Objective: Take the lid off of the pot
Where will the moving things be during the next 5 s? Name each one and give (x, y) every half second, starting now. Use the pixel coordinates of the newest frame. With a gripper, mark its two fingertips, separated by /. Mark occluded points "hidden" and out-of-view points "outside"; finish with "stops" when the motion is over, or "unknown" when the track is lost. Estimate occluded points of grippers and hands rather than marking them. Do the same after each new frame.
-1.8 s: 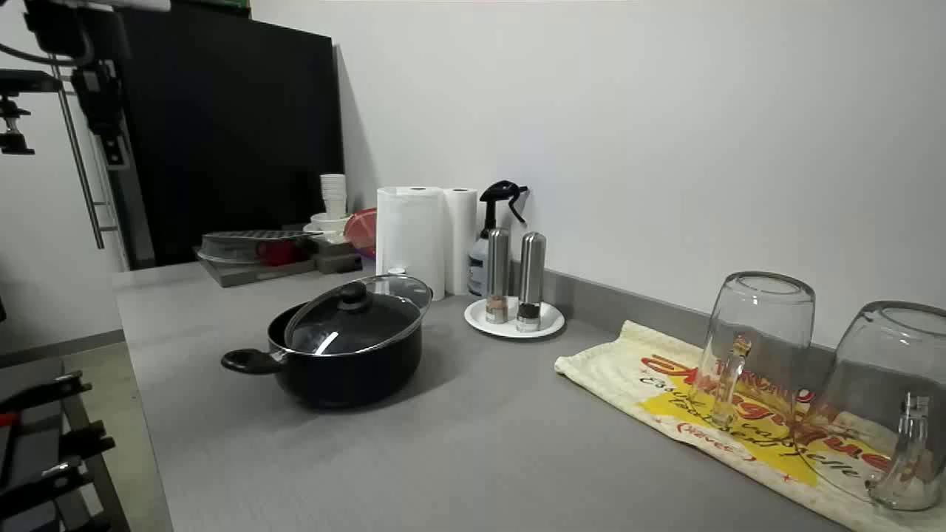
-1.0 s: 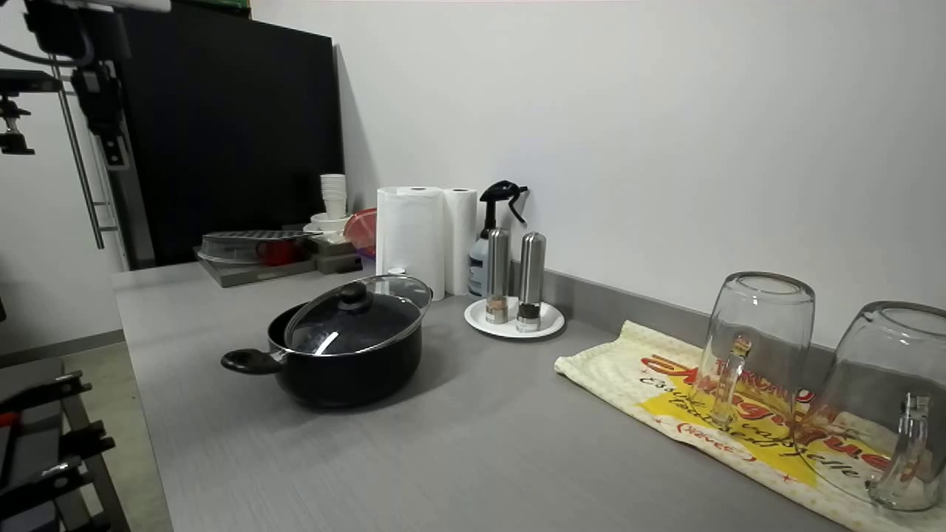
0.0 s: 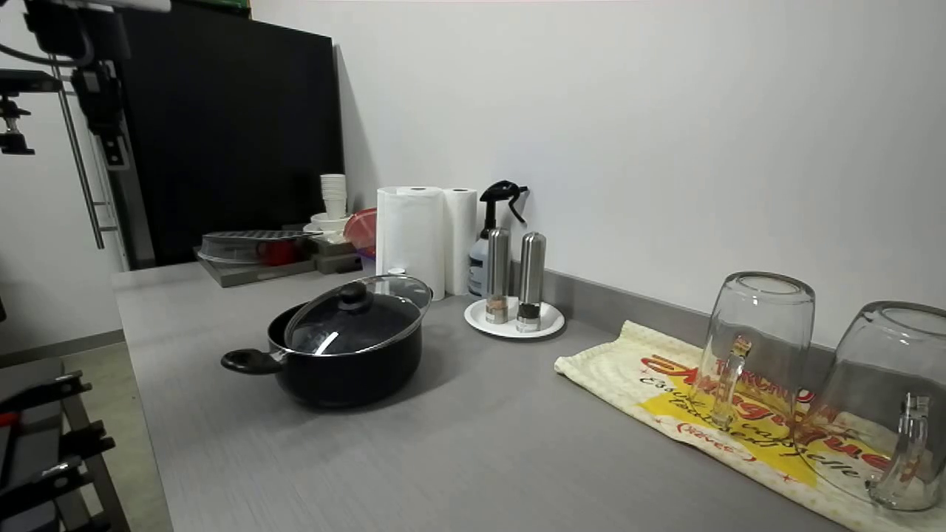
gripper: (120, 166)/(121, 151) (121, 165)/(122, 150) (166, 108)/(166, 107) (248, 119)/(237, 120) (288, 193)/(271, 186) (328, 223)/(308, 214) (349, 239)/(327, 230) (351, 264)/(329, 252) (364, 271)/(343, 259) (375, 284)/(355, 270) (364, 292)/(345, 277)

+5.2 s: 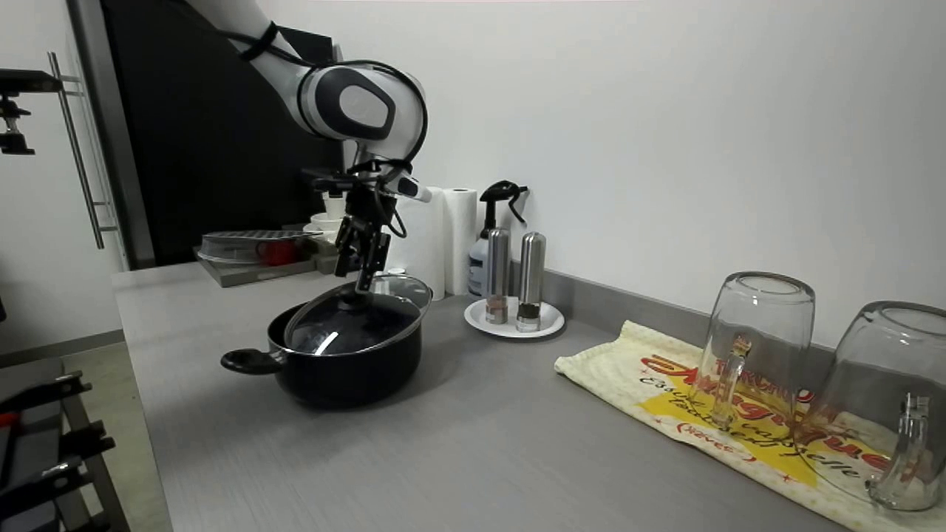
glass pot lid with black knob: (358, 315) (358, 315) (360, 300) (362, 285) (364, 269) (335, 218) (297, 214) (274, 244) (254, 271) (254, 282) (255, 294)
gripper: (360, 294)/(341, 279) (358, 299)/(339, 284) (355, 301)/(343, 292) (355, 299)/(344, 291) (361, 253)/(348, 248) (335, 197)/(317, 197) (301, 194)/(282, 196) (280, 227)/(259, 230) (266, 252)/(244, 253) (262, 263)/(240, 263) (268, 278)/(246, 279)

